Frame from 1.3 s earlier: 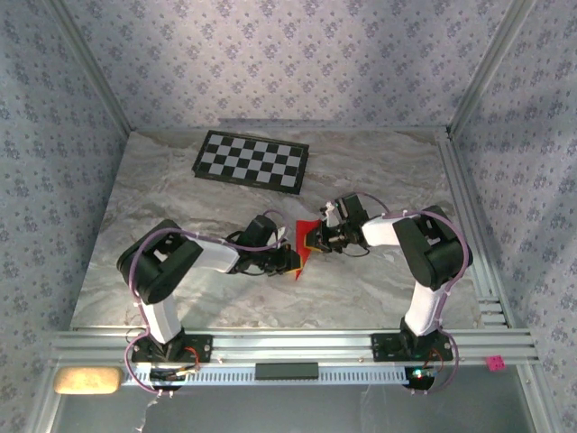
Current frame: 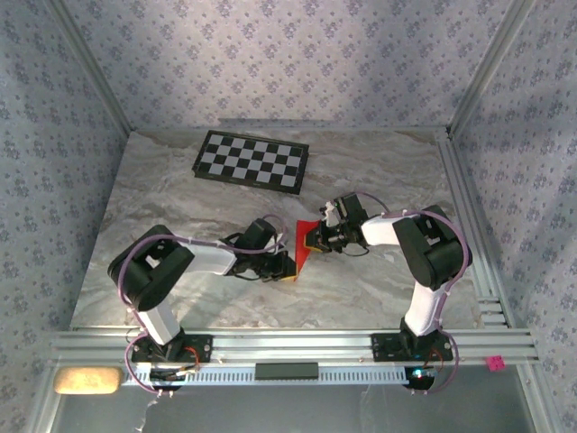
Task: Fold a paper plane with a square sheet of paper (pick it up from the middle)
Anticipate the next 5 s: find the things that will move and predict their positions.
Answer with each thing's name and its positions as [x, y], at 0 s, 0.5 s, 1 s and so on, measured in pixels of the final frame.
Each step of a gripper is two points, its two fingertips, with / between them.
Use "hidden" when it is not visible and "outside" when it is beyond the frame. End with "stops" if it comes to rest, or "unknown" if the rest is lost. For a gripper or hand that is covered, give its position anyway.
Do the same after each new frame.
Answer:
red folded paper: [306, 242] [305, 242] [305, 242] [305, 242] [305, 242] [305, 244] [300, 251] stops
robot's left gripper: [295, 275]/[297, 275] [294, 277]/[296, 276] [293, 278]/[294, 278] [299, 266]/[301, 266] [310, 260]/[311, 260] [302, 269]/[303, 269] [299, 279]/[300, 278] [298, 279]/[301, 278] [300, 258]/[304, 257] [294, 262]/[295, 262] [294, 263]/[295, 263]

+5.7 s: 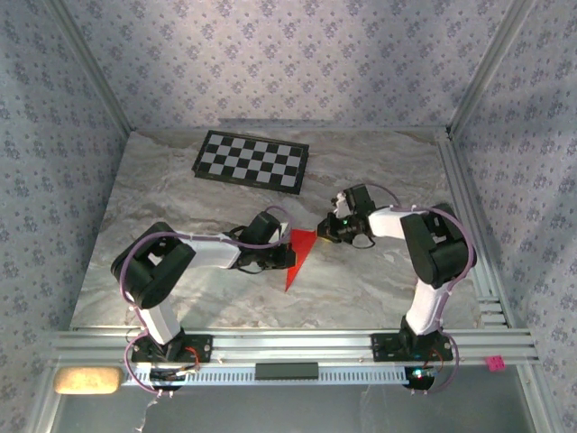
robot's left gripper: [294, 263]/[294, 263] [294, 263]/[294, 263] [293, 263]/[294, 263] [296, 254]/[297, 254] [307, 261]/[308, 261] [302, 267]/[303, 266] [292, 280]/[293, 280] [288, 287]/[289, 287] [278, 296]/[278, 296] [289, 264]/[290, 263] [296, 264]/[297, 264]
robot's right gripper: [317, 234]/[318, 235] [315, 226]/[316, 227] [308, 243]/[308, 244] stops

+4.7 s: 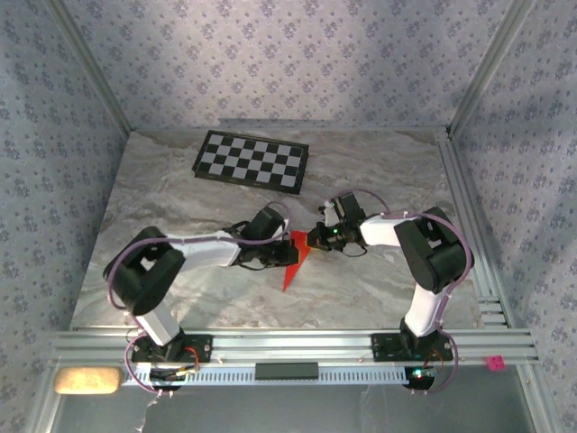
robot's left gripper: [297, 260]/[298, 260] [297, 264]/[297, 264] [297, 263]/[298, 263] [299, 264]/[300, 264] [299, 264]/[300, 264] [300, 263]/[301, 263] [294, 255]/[300, 254] [286, 257]/[290, 256] [287, 263]/[291, 262] [290, 261]/[295, 259] [292, 261]/[298, 259]
robot's right gripper: [307, 244]/[308, 244] [310, 242]/[310, 242] [311, 242]/[311, 242] [324, 229]/[326, 230] [311, 242]/[312, 242] [320, 233]/[322, 234] [324, 235]/[326, 236] [320, 242]/[323, 243] [316, 247]/[319, 248] [315, 248]/[318, 249] [315, 252]/[318, 253]

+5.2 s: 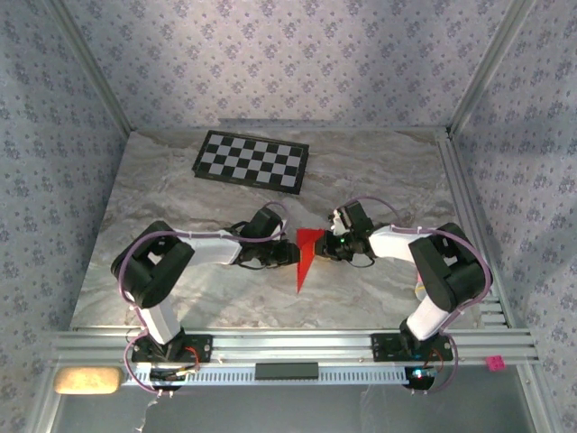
robot's right gripper: [314, 252]/[317, 253] [314, 252]/[317, 253] [315, 252]/[317, 253] [310, 243]/[317, 246] [301, 247]/[309, 249] [307, 248]/[313, 250] stops

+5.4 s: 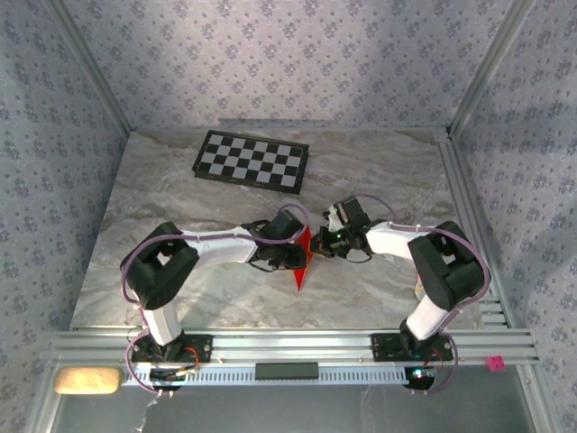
red folded paper: [300, 253] [301, 254] [298, 252] [292, 247] [290, 244] [291, 244] [298, 242] stops
robot's left gripper: [298, 265]/[304, 264] [300, 264]/[304, 264] [302, 264]/[303, 264] [290, 256]/[291, 256] [287, 255]/[289, 255] [287, 254]/[290, 255] [291, 253]/[297, 253] [291, 251]/[301, 251] stops
robot's right gripper: [309, 250]/[309, 250] [310, 251]/[310, 251] [310, 251]/[310, 251] [316, 242]/[322, 245] [320, 246]/[326, 249] [320, 246]/[326, 249] [321, 247]/[327, 250] [330, 243]/[336, 246] [336, 242]/[342, 246] [336, 243]/[343, 246] [340, 246]/[346, 249]

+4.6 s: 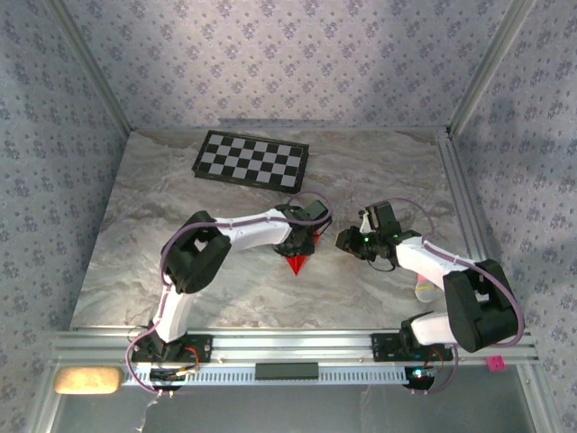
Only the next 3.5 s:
robot's left gripper: [290, 250]/[301, 250] [289, 248]/[301, 247] [278, 230]/[293, 228] [168, 219]/[202, 210] [159, 220]/[192, 218] [161, 210]/[191, 207] stops
robot's right gripper: [337, 243]/[344, 247] [340, 246]/[347, 250] [359, 220]/[371, 223] [399, 212]/[421, 216] [391, 210]/[413, 211] [383, 209]/[413, 209] stops

